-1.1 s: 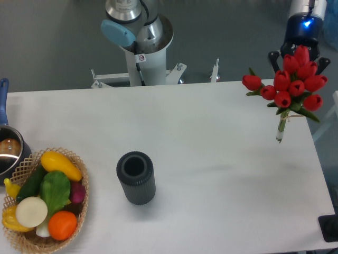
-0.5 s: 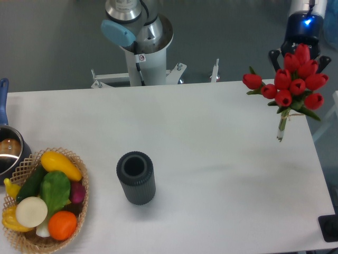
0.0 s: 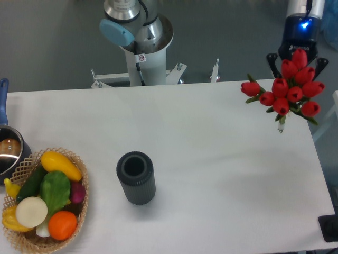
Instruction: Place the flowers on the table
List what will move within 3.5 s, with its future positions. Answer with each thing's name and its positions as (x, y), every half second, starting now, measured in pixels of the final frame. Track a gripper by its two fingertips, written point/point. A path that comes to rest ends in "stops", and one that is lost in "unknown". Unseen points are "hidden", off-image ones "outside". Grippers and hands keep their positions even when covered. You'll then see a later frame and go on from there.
red tulip bouquet: (288, 91) (267, 117) (241, 148) (225, 166) (216, 173) (213, 174) stops
black two-finger gripper: (287, 90)/(295, 91) (271, 108)/(279, 110) (250, 136)/(258, 138) (235, 152)/(243, 155) (225, 159)/(233, 162) (216, 157)/(238, 171) (239, 137)/(270, 147) (254, 123)/(292, 131)

